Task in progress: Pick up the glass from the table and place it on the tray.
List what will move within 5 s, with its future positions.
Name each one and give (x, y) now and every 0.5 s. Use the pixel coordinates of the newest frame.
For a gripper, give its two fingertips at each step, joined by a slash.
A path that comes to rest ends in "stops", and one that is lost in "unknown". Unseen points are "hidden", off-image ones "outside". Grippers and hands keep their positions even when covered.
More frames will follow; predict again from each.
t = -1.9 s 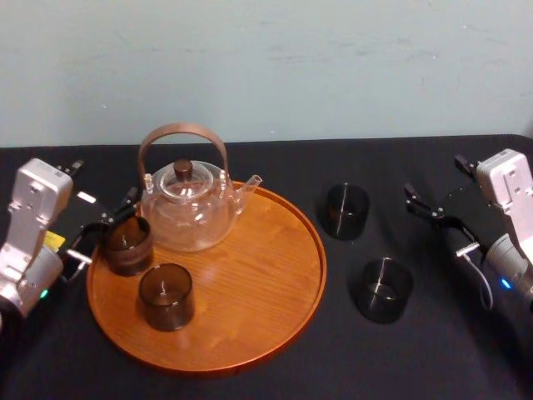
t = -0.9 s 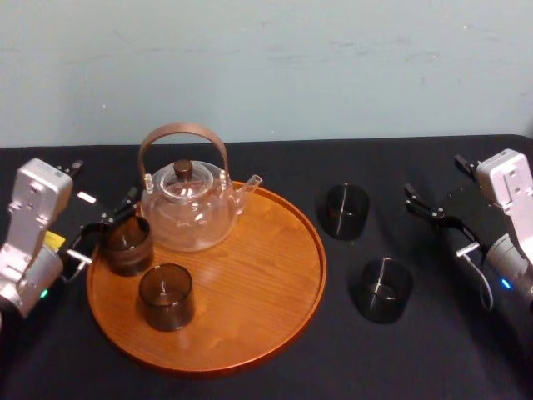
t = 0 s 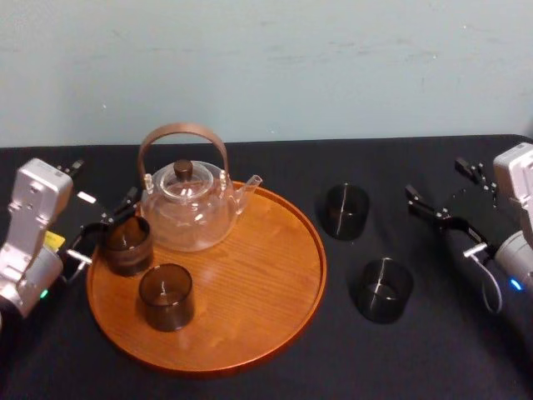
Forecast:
robot's right gripper: (411, 186)/(457, 163) (422, 216)/(466, 189) (428, 273)/(465, 237) (416, 314)/(446, 271) (400, 324)/(428, 282) (391, 318)/(420, 282) (382, 311)/(411, 277) (372, 304)/(401, 271) (367, 298)/(396, 266) (364, 299)/(393, 266) (366, 296)/(392, 267)

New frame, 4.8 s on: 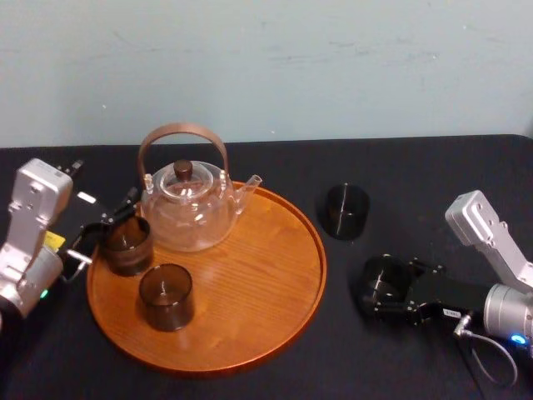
smoky brown glass: (385, 287) (385, 282) (385, 270) (362, 245) (314, 236) (273, 248) (261, 269) (259, 281) stops
robot's right gripper: (365, 297)/(393, 266) (366, 296)/(392, 267) (366, 285)/(391, 254) (347, 254)/(371, 222) (294, 245)/(316, 210) (251, 263)/(272, 225) (243, 283)/(262, 247) (243, 294)/(262, 259) (245, 297)/(264, 262) stops

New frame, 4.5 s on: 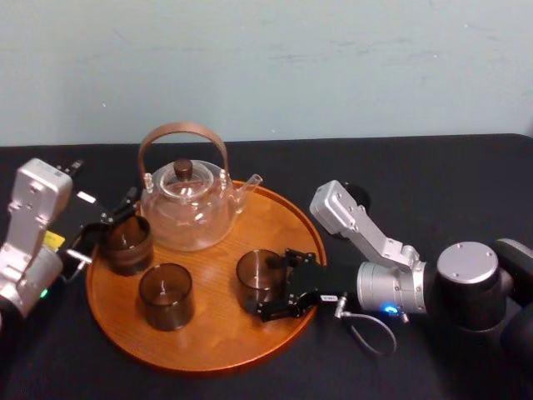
robot's right gripper: (246, 301)/(266, 262) (245, 300)/(266, 261) (260, 302)/(280, 263) (298, 306)/(316, 265) (329, 277)/(352, 241) (366, 244)/(398, 219) (368, 240)/(402, 218) (352, 232)/(386, 212) (339, 228)/(371, 209) (327, 224)/(359, 204) (320, 218)/(353, 199)

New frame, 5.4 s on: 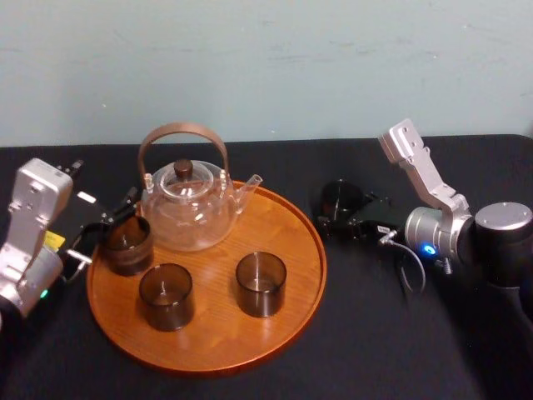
smoky brown glass: (341, 208) (341, 208) (343, 204) (347, 184) (320, 184) (293, 199) (276, 212) (278, 222) (279, 227) stops
robot's right gripper: (321, 218)/(353, 199) (322, 217)/(352, 199) (325, 215)/(354, 197) (330, 191)/(360, 169) (299, 199)/(326, 172) (263, 218)/(287, 188) (258, 227)/(282, 200) (261, 236)/(285, 210) (263, 240)/(288, 214) stops

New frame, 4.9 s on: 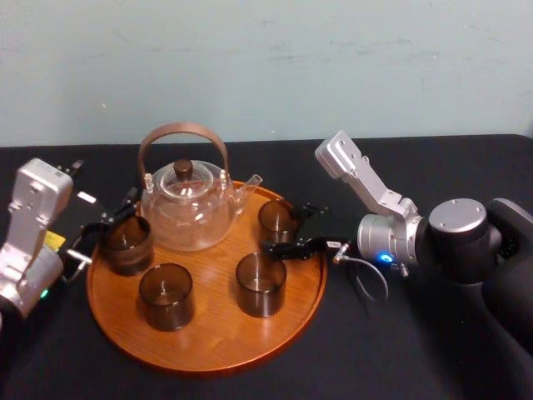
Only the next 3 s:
robot's right gripper: (263, 242)/(289, 213) (274, 244)/(300, 215) (306, 249)/(332, 219) (349, 223)/(380, 195) (386, 188)/(427, 171) (393, 193)/(435, 180) (393, 193)/(435, 179)

